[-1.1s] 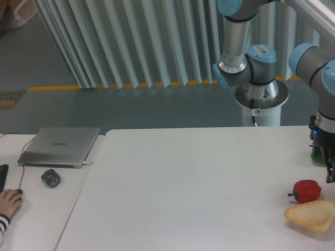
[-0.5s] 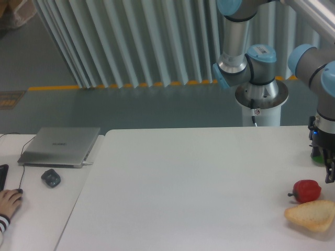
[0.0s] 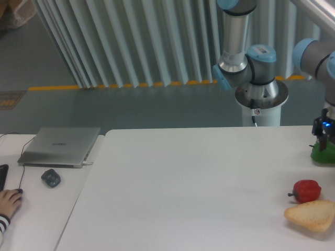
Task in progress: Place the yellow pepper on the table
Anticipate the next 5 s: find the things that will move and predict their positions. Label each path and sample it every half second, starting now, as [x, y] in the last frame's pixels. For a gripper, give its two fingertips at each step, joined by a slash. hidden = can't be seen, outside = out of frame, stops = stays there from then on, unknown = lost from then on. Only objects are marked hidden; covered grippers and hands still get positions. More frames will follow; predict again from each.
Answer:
gripper: outside/[322, 150] outside outside outside outside outside outside outside outside outside outside

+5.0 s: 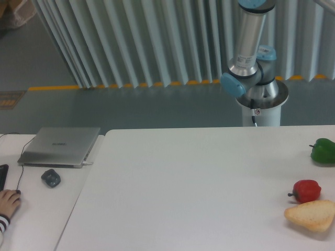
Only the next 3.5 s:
gripper: outside outside outside outside outside/[334, 189] [329, 163]/[293, 156] [323, 176]/[308, 155] [330, 185]/[319, 160]

